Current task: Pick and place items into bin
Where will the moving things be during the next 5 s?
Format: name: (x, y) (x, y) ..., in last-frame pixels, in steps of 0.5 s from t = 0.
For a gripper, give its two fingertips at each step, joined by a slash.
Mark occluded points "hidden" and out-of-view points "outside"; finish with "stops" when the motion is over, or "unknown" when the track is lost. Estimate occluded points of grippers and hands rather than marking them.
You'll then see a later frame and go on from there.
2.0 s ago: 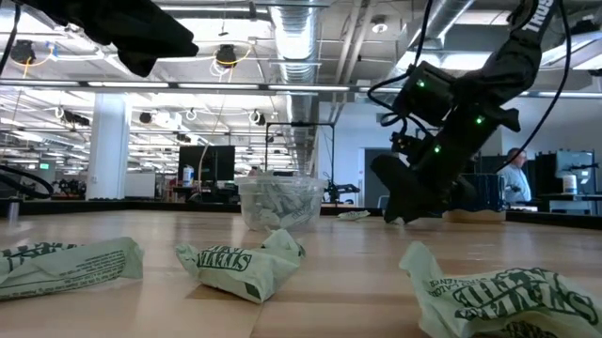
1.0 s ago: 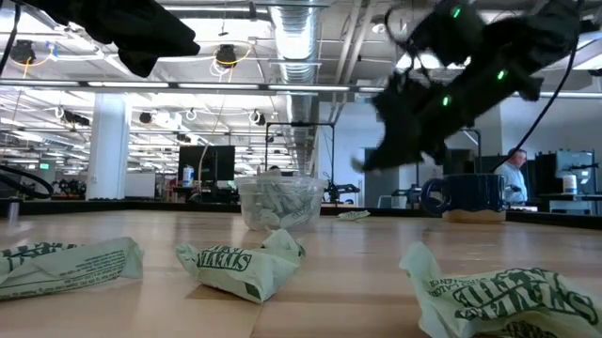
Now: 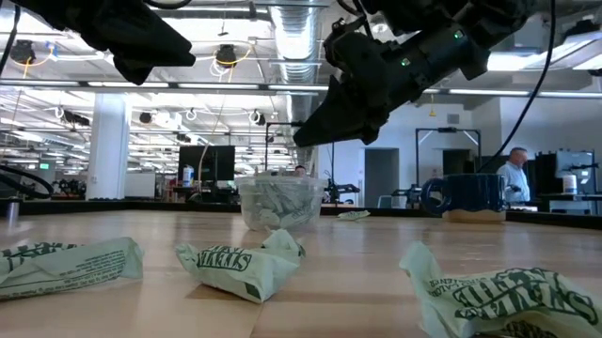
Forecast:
green stevia packet: hidden hidden hidden hidden hidden hidden hidden hidden (30, 192) (184, 135) (271, 145)
robot's left gripper: (194, 58)/(191, 49) (133, 61)/(118, 42) (5, 156)/outside outside outside outside outside outside (33, 233)/(32, 234) (230, 108)/(230, 108) (305, 146)/(305, 146)
robot's right gripper: (295, 142)/(297, 144) (304, 119)/(306, 123) (323, 125)/(324, 128) (336, 124)/(337, 126) (338, 122)/(339, 124) (340, 125)/(341, 127) (340, 126)/(341, 127) (341, 126)/(342, 128) (341, 126)/(342, 128) (343, 130)/(345, 132) (371, 139)/(375, 140)

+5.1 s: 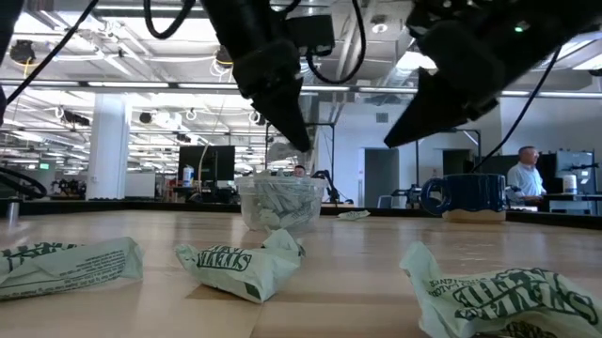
green stevia packet: (283, 151) (274, 159) (268, 173) stops
green stevia packet: (353, 215) (353, 215) (353, 215) (353, 215) (353, 215) (353, 215) (353, 215) (353, 215) (353, 215) (350, 215) (348, 199)
robot's left gripper: (305, 151)/(305, 151) (299, 158)/(299, 158) (278, 167)/(278, 168) (255, 143)/(254, 146) (154, 74)/(145, 62) (109, 46)/(94, 38) (154, 48)/(142, 42) (210, 37)/(199, 28) (239, 39)/(229, 29) (246, 47)/(238, 39) (238, 98)/(231, 94)
robot's right gripper: (386, 144)/(389, 144) (392, 142)/(396, 142) (392, 142)/(396, 142) (390, 144)/(395, 144) (390, 150)/(394, 149) (356, 164)/(359, 165) (364, 169)/(368, 172) (359, 170)/(361, 174) (363, 214)/(364, 216) (357, 220)/(358, 220) (357, 211)/(357, 211)

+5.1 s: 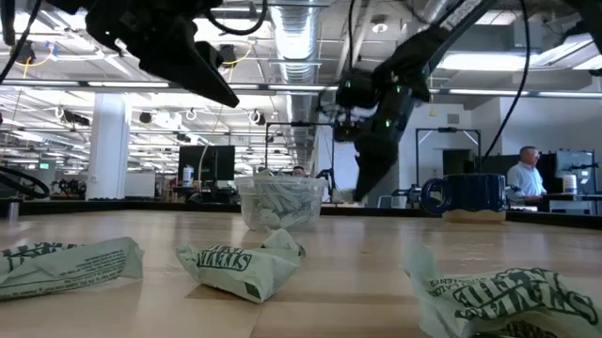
green stevia packet: (347, 195) (296, 126) (285, 126) (283, 144) (283, 162) (282, 177) stops
robot's left gripper: (237, 103)/(230, 99) (209, 124)/(200, 118) (197, 133)/(190, 126) (198, 134)/(190, 128) (198, 134)/(190, 128) (45, 182)/(35, 171) outside outside outside outside outside
robot's right gripper: (355, 201)/(355, 201) (307, 128)/(307, 128) (292, 149)/(292, 149) (294, 151)/(294, 152) (297, 146)/(297, 150) (341, 136)/(340, 138) (370, 167)/(370, 166) (357, 158)/(357, 157) stops

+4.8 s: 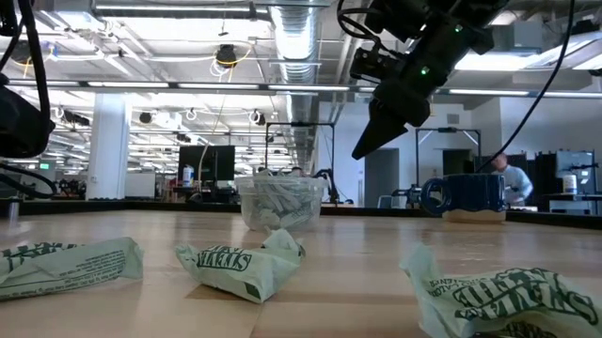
green stevia packet: hidden hidden (228, 123) (255, 145) (274, 163) (268, 165) (263, 167) (264, 171) (264, 174) stops
robot's left gripper: outside outside (265, 104)/(266, 104) (290, 153)/(290, 153) (291, 156)/(291, 156) (283, 160)/(283, 160) (279, 161)/(280, 161) (273, 152)/(278, 148) (243, 76)/(246, 74) (231, 85)/(227, 81) (239, 58)/(228, 46)
robot's right gripper: (353, 157)/(354, 156) (356, 159)/(356, 158) (359, 160)/(360, 159) (353, 155)/(355, 155) (349, 151)/(351, 151) (345, 147)/(346, 148) (344, 147)/(346, 147) (344, 147)/(346, 147) (349, 157)/(351, 157) (344, 149)/(345, 150) (424, 93)/(415, 102)

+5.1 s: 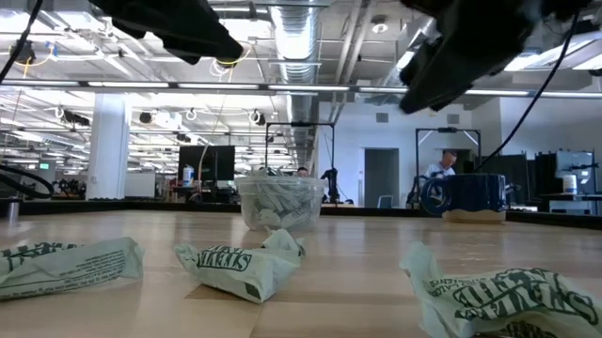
robot's left gripper: (241, 51)/(228, 39) (241, 58)/(229, 49) (253, 66)/(246, 58) (251, 75)/(243, 68) (209, 103)/(206, 104) (206, 103)/(204, 102) (207, 103)/(206, 102) (206, 104)/(205, 102) (200, 112)/(199, 110) stops
robot's right gripper: (410, 102)/(402, 110) (337, 133)/(338, 136) (337, 153)/(340, 156) (312, 188)/(317, 190) (304, 199)/(310, 201) (303, 205)/(309, 205) (309, 204)/(313, 205) (337, 190)/(337, 197) (319, 220)/(320, 220) (304, 215)/(309, 214) (287, 204)/(295, 205)

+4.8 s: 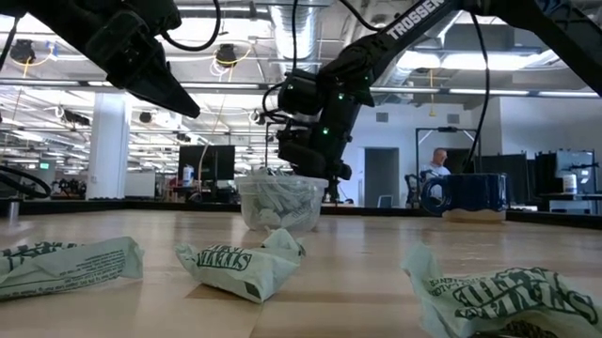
robot's left gripper: (199, 114)/(198, 112) (198, 114)/(198, 112) (198, 114)/(198, 112) (196, 117)/(196, 114) (187, 126)/(188, 124) (178, 134)/(180, 133) stops
robot's right gripper: (299, 212)/(305, 212) (285, 197)/(294, 199) (280, 192)/(291, 196) (256, 169)/(270, 175) (292, 182)/(309, 187) (286, 181)/(303, 185) (278, 210)/(304, 214) (275, 200)/(301, 206) (269, 198)/(294, 207) (270, 200)/(292, 207) (265, 211)/(288, 218)

